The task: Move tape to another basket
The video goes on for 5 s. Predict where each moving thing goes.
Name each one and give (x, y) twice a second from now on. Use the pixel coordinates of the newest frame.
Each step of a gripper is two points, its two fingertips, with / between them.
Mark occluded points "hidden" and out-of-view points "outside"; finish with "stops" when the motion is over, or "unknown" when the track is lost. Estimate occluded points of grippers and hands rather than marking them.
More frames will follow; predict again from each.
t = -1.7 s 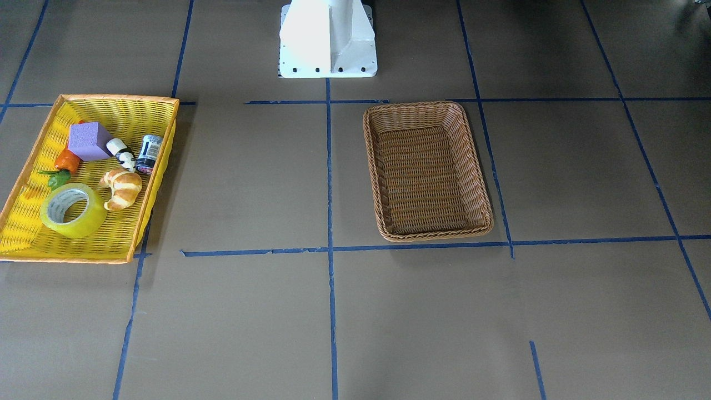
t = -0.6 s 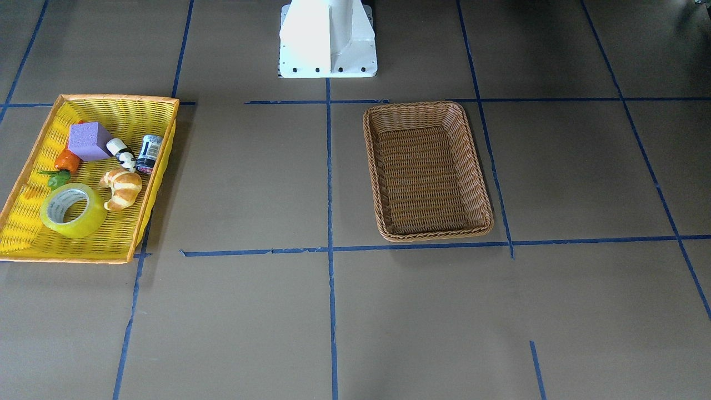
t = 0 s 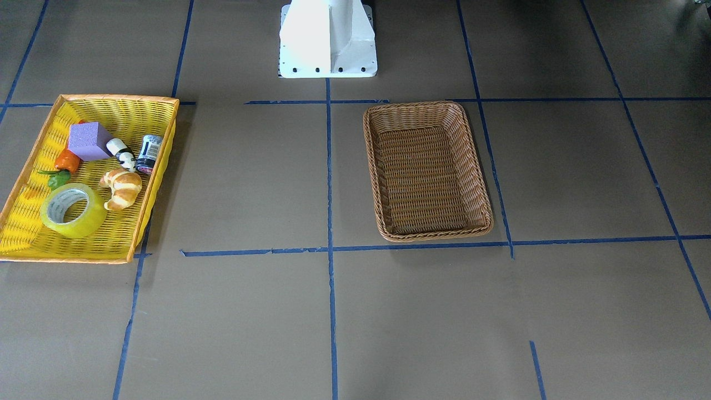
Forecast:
robot's right gripper: outside outside outside (1, 181)/outside (51, 193)/(8, 194) (65, 208)/(23, 208) (72, 208)/(31, 208) (74, 207)/(33, 206) (67, 209)/(50, 209) (63, 210)/(54, 210) (55, 209)/(46, 210)

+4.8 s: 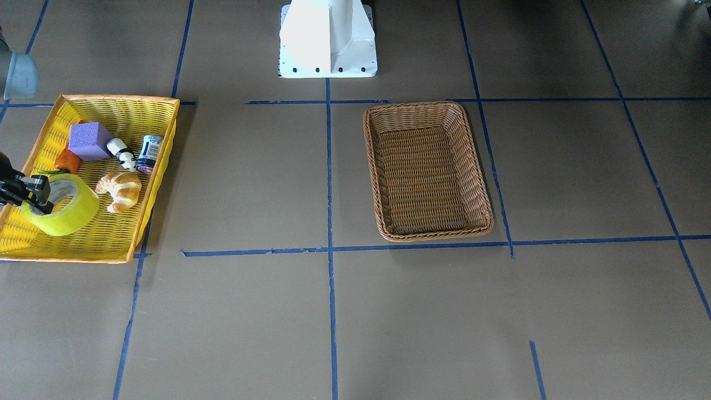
yellow tape roll: (61, 204) (114, 185) (167, 165) (216, 140) (246, 111) (271, 75) (294, 40) (314, 15) (328, 13) (342, 11) (348, 10)
robot's left gripper: outside outside outside/(710, 103) (687, 114)/(659, 102) (594, 122)/(569, 111) (543, 103)/(526, 88) (480, 73)/(474, 51) (415, 41)/(410, 12) (381, 18)/outside (369, 8)/outside (358, 7)/outside
robot's right gripper: (52, 210)/(42, 211) (89, 202)/(80, 202) (162, 174)/(156, 175) (218, 150)/(214, 152) (249, 124)/(246, 127) (274, 91)/(272, 95) (298, 52)/(296, 58) (322, 18)/(321, 25) (332, 14)/(330, 20) (345, 18)/(342, 24) (350, 17)/(348, 23)

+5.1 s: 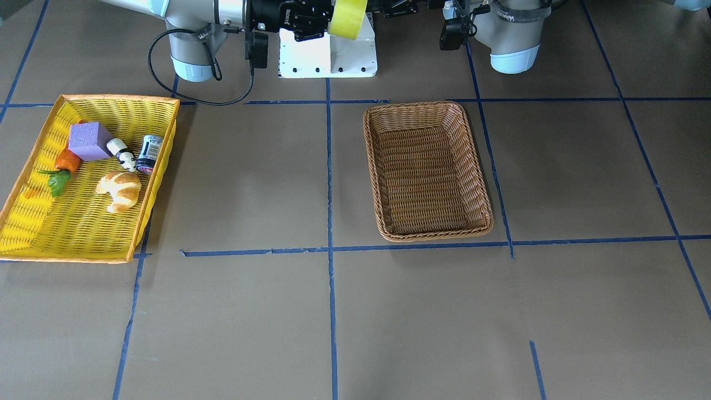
yellow tape roll: (349, 10) (352, 10) (355, 9) (369, 17) (397, 37) (414, 65) (416, 98) (419, 119) (422, 141) (425, 159) (426, 163)
robot's left gripper: (356, 7)/outside (354, 6)/outside outside outside (391, 18)/(391, 18) (399, 63)/(399, 63) (397, 97)/(397, 97) (404, 127)/(404, 127) (402, 146)/(402, 146) (407, 158)/(407, 158) (428, 157)/(411, 156)
robot's right gripper: (351, 17)/(349, 24) (356, 18)/(354, 24) (357, 9)/(350, 27) outside/(343, 29) (347, 16)/(335, 44) (295, 88)/(272, 112) (206, 160)/(171, 176) (145, 204)/(95, 217) (68, 183)/(9, 196) outside outside

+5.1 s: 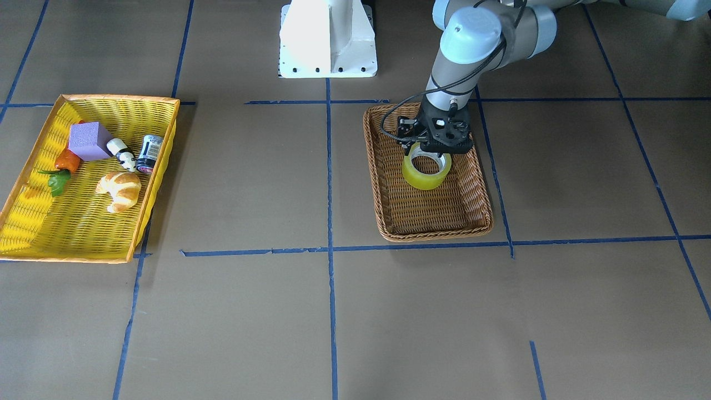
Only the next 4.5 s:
robot's left gripper: (435, 155)/(412, 154) (477, 150)/(435, 146) (547, 151)/(504, 146) (674, 163)/(626, 155) outside/(703, 150) outside stops

